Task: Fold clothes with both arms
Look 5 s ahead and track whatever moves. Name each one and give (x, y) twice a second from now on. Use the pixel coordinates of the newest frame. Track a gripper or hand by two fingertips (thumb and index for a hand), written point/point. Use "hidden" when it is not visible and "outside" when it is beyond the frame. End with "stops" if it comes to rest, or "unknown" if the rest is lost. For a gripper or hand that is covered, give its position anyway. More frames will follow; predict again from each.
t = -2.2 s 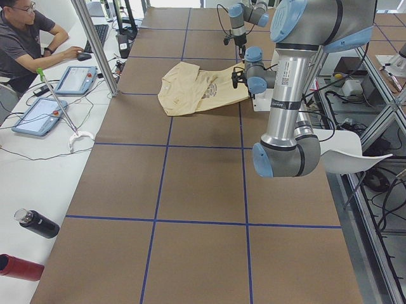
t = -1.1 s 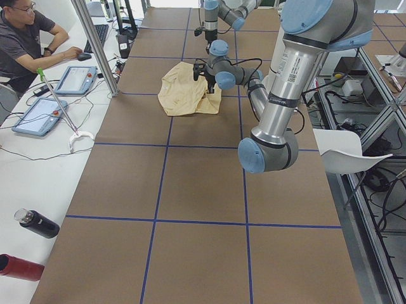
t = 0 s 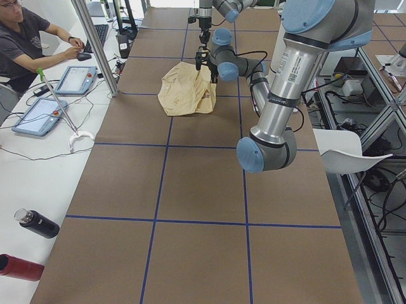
robot's left gripper: (212, 82)/(212, 82) (199, 82)/(200, 82) (183, 90)/(183, 90) (170, 97)/(170, 97) (164, 102)/(164, 102) (163, 106)/(163, 106) (163, 105)/(163, 105) (162, 106)/(163, 100) (162, 107)/(164, 93) (165, 103)/(167, 89) (165, 101)/(167, 87)
robot's right gripper: (205, 50)/(205, 50) (196, 46)/(196, 46) (185, 54)/(185, 54) (179, 59)/(179, 58) (178, 61)/(178, 61) (177, 63)/(177, 63) (177, 63)/(177, 63) (175, 64)/(178, 62) (176, 60)/(181, 56) (192, 64)/(198, 60) (202, 73)/(207, 68)

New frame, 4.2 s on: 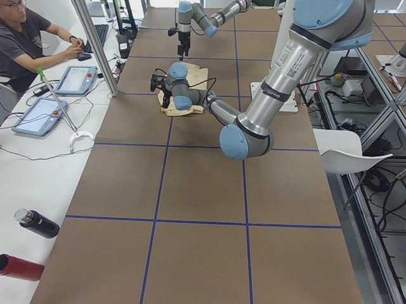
robot's right gripper: (182, 61)/(187, 56) (198, 68)/(203, 64) (203, 74)/(208, 69) (205, 74)/(209, 69) (208, 71)/(209, 70) (210, 71)/(210, 71) (208, 72)/(210, 70) (206, 73)/(211, 68) (207, 74)/(210, 70) (208, 73)/(209, 72) (211, 72)/(211, 72)

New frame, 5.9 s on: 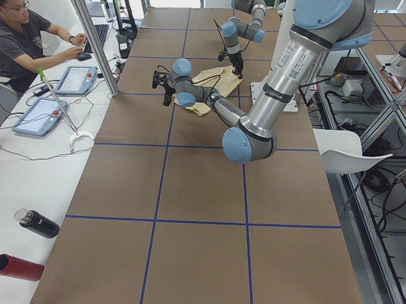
hand on the left: (80, 43)/(87, 40) (80, 43)/(87, 40) (80, 44)/(87, 41) (81, 44)/(88, 42) (80, 45)/(86, 45) (79, 46)/(85, 47) stops
robot's left gripper: (164, 104)/(166, 90) (164, 104)/(166, 90) (173, 106)/(175, 92) (199, 107)/(198, 94) (206, 114)/(204, 102) (203, 118)/(201, 106) (201, 118)/(200, 108) (201, 117)/(200, 109) (200, 117)/(200, 110) (200, 114)/(200, 112) (198, 111)/(198, 111)
robot's right gripper: (241, 79)/(241, 78) (244, 82)/(246, 79) (219, 72)/(224, 67) (200, 61)/(206, 56) stops

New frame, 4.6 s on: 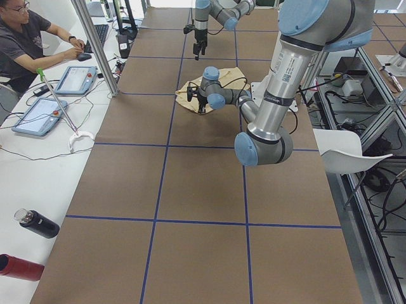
pale yellow shirt: (209, 90) (209, 89) (206, 90) (202, 92) (199, 93) stops
robot's left gripper: (200, 113)/(199, 112) (197, 110)/(197, 110) (183, 107)/(183, 107) (170, 105)/(170, 104) (164, 104)/(164, 104) (160, 104)/(160, 101) (152, 108)/(154, 96) (157, 116)/(160, 104) (162, 117)/(165, 104) stops
robot's right gripper: (197, 60)/(203, 55) (197, 60)/(203, 55) (197, 59)/(203, 54) (197, 59)/(202, 54) (196, 59)/(202, 54) (195, 59)/(201, 54) (194, 60)/(199, 55) (200, 70)/(203, 65) (213, 83)/(214, 74) (215, 90)/(216, 80) (217, 89)/(218, 78)

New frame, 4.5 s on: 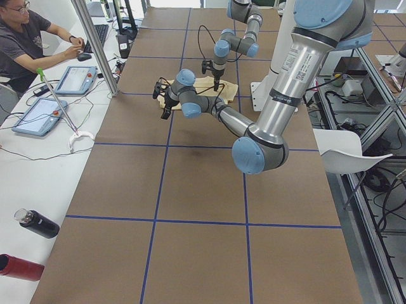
robot's right gripper: (215, 90)/(216, 80) (217, 89)/(218, 78) (220, 87)/(220, 76) (222, 87)/(222, 77) (224, 88)/(223, 77) (224, 88)/(223, 77) (223, 85)/(222, 74) (221, 82)/(221, 72) (221, 82)/(221, 72) stops

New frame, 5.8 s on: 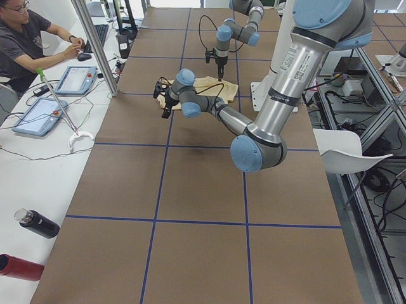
robot's left gripper: (163, 117)/(166, 104) (163, 117)/(166, 103) (163, 116)/(166, 103) (163, 116)/(166, 103) (163, 116)/(166, 103) (163, 116)/(166, 103) (163, 116)/(166, 103) (164, 116)/(167, 103) (165, 115)/(169, 102) (174, 112)/(176, 98) (196, 101)/(195, 86)
robot's right gripper: (220, 81)/(219, 75) (220, 81)/(220, 76) (221, 80)/(221, 79) (221, 79)/(221, 79) (223, 77)/(223, 77) (227, 75)/(227, 75) (227, 76)/(228, 74) (216, 71)/(218, 63) (202, 65)/(204, 58) (203, 67)/(205, 62) (208, 68)/(211, 64)

